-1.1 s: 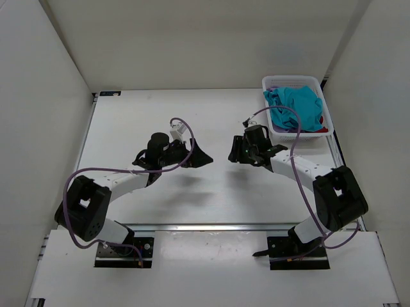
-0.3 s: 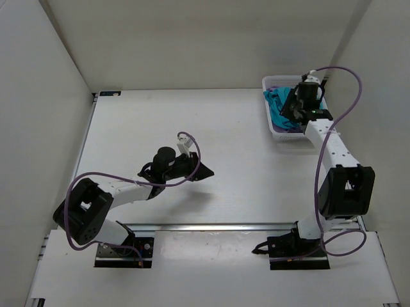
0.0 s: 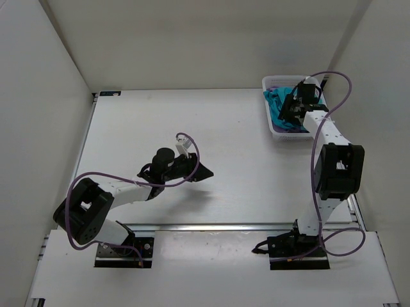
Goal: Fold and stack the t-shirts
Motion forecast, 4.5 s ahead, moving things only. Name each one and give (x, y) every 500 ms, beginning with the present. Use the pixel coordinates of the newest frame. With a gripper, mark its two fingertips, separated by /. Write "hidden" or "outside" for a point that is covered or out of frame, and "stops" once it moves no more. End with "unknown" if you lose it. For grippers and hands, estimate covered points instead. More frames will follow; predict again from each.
teal t-shirt: (295, 107) (293, 108) (282, 104) (231, 93) (221, 116) (214, 131) (213, 131) (212, 131) (210, 133) (207, 138)
robot's left gripper: (209, 172)/(213, 173) (207, 172)/(211, 173) (205, 171)/(210, 171) (182, 159)/(187, 157) (163, 162)/(168, 158) (180, 156)/(188, 154) (166, 158)/(175, 155) (168, 156)/(169, 156) (165, 145)/(165, 145) (158, 167)/(158, 167)
robot's right gripper: (280, 117)/(288, 119) (279, 116)/(280, 117) (286, 84)/(286, 84) (247, 22)/(247, 22) (234, 77)/(234, 77) (230, 86)/(234, 86) (225, 162)/(231, 163) (239, 151)/(245, 153) (240, 132)/(240, 132) (246, 136)/(248, 136)

